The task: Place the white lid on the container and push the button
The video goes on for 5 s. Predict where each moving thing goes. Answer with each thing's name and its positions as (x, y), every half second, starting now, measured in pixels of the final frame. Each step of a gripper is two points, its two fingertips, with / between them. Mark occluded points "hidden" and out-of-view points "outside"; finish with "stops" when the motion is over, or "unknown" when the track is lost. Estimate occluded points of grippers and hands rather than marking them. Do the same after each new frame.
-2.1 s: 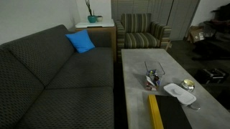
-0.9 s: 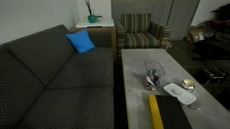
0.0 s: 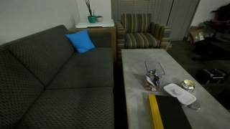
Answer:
gripper: outside outside outside outside outside outside outside (217, 56)/(204, 60) (204, 66)/(191, 70) (203, 65)/(191, 69) (197, 66)/(185, 69)

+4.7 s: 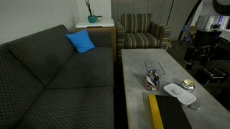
gripper: (201, 65)/(189, 68) (192, 68)/(180, 72) (186, 75)/(175, 79) (186, 84)/(177, 88) (185, 84)/(176, 88) (183, 84)/(174, 88) (182, 86)/(174, 90) (182, 87)/(174, 92) (181, 89)/(173, 93) (182, 89)/(174, 93) (183, 90)/(178, 93)

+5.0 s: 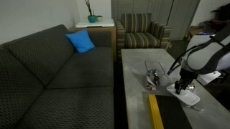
white rectangular lid: (183, 95) (183, 92) (184, 78) (183, 68) (179, 63) (175, 61) (170, 61) (166, 60) (160, 59) (156, 63) (155, 66)
gripper: (183, 90)/(178, 93) (183, 88)/(178, 90) (184, 74)/(178, 76) (183, 63)/(176, 65) (183, 58)/(175, 60) (172, 57)/(164, 57) (170, 57)/(163, 56) (168, 58)/(161, 57) (163, 56)/(155, 55) (159, 61)/(151, 60) (159, 64)/(151, 63)

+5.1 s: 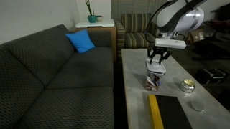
gripper: (159, 64)/(151, 63) (160, 65)/(152, 64) (160, 65)/(152, 64) (163, 63)/(151, 62) (164, 58)/(151, 58) (162, 57)/(150, 57) (158, 61)/(153, 61) (156, 64)/(156, 64) (156, 65)/(156, 65) (157, 66)/(157, 66) (161, 66)/(161, 66)

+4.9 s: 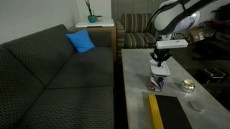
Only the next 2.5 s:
gripper: (159, 66)/(159, 66) (161, 65)/(161, 65) (160, 59)/(160, 59) (162, 56)/(160, 57) (166, 55)/(157, 57) (169, 55)/(156, 57)

